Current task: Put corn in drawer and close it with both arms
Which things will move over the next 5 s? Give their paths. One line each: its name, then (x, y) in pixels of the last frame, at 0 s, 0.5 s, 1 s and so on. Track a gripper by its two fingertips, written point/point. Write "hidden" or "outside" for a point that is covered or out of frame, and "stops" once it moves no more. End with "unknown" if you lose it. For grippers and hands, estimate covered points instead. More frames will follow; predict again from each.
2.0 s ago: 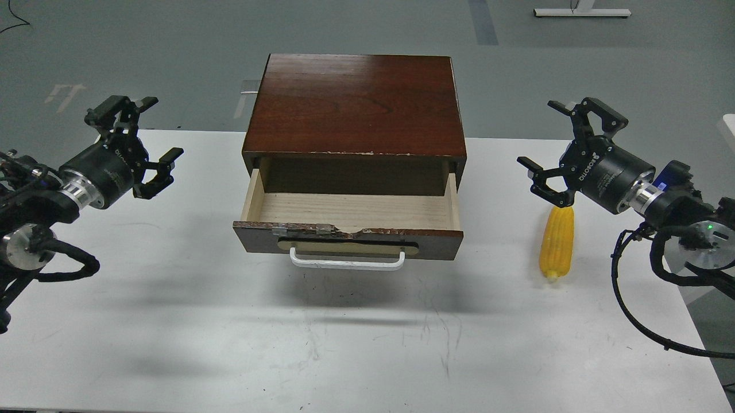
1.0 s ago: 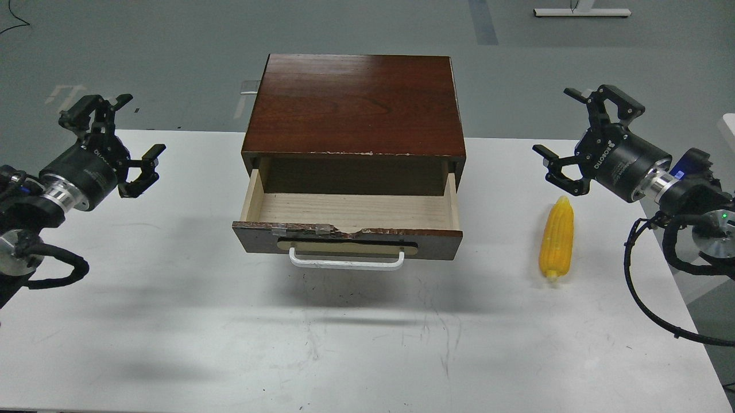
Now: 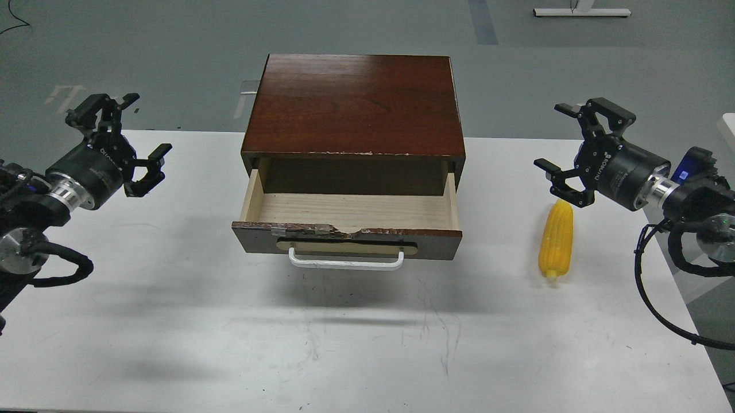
yellow corn cob: (557, 240) (557, 240) (557, 240) (560, 241) (562, 192) (478, 108) (363, 163) (347, 208) (338, 192) (339, 212) (338, 207)
robot's left gripper: (127, 91)/(161, 137) (129, 97)/(162, 142) (130, 103)/(162, 147) (128, 111)/(160, 155) (126, 116)/(158, 159) (124, 116)/(156, 159) (112, 110)/(145, 154) (100, 108)/(133, 153) (101, 110)/(134, 154) (104, 110)/(137, 155) (97, 93)/(135, 138)
robot's right gripper: (558, 107)/(538, 157) (577, 183)/(606, 204) (556, 220)/(590, 230) (552, 231)/(579, 239) (557, 232)/(560, 233) (494, 75)/(497, 72) (369, 184)/(370, 163) (355, 225)/(356, 168) (294, 68)/(327, 27) outside (612, 61)/(571, 108)

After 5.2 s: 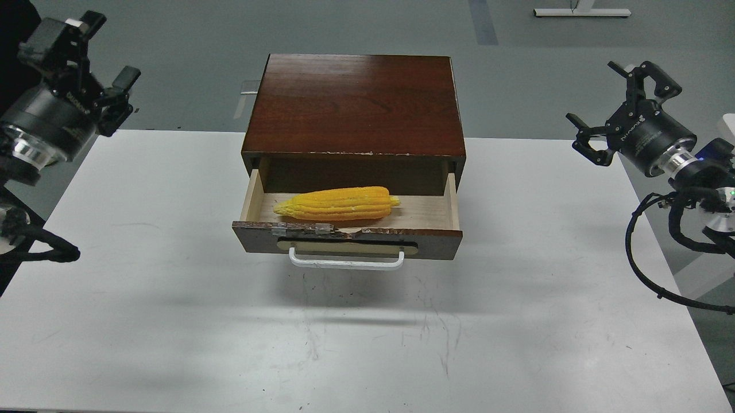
robot's left gripper: (87, 12)/(125, 64) (249, 45)/(232, 38) (312, 172)/(312, 172) (308, 205)/(308, 205) (262, 189)/(262, 189) (244, 246)/(244, 246) (290, 311)/(290, 311) (327, 287)/(327, 287) (328, 288)/(328, 288) (324, 276)/(324, 276) (323, 273)/(323, 273)
robot's right gripper: (611, 66)/(571, 112) (617, 93)/(581, 137) (615, 119)/(583, 163) (625, 132)/(596, 175) (613, 139)/(588, 183) (614, 149)/(591, 192) (600, 165)/(579, 206) (600, 173)/(580, 215) (611, 179)/(591, 220) stops

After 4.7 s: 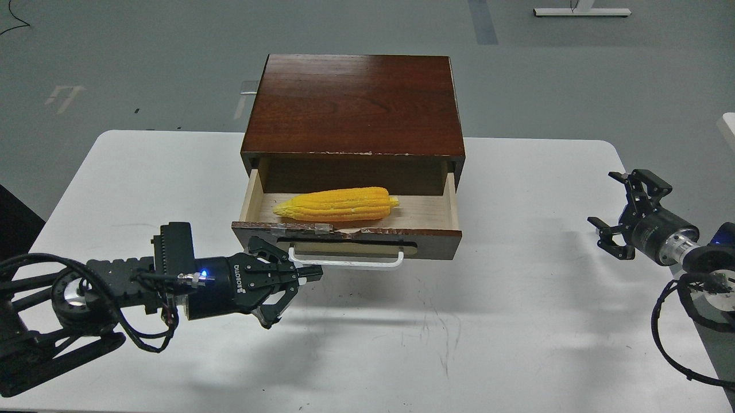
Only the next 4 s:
yellow corn cob: (338, 204) (339, 200) (343, 188) (340, 179) (340, 170) (341, 162) hidden hidden hidden
wooden drawer with white handle: (349, 211) (350, 208) (356, 195) (353, 184) (353, 176) (354, 169) (354, 162) stops
robot's left gripper: (322, 275)/(322, 275) (327, 267)/(327, 267) (335, 252)/(335, 252) (329, 236)/(329, 236) (333, 231)/(333, 231) (343, 212)/(343, 212) (347, 204)/(347, 204) (348, 192)/(348, 192) (361, 220)/(336, 182)

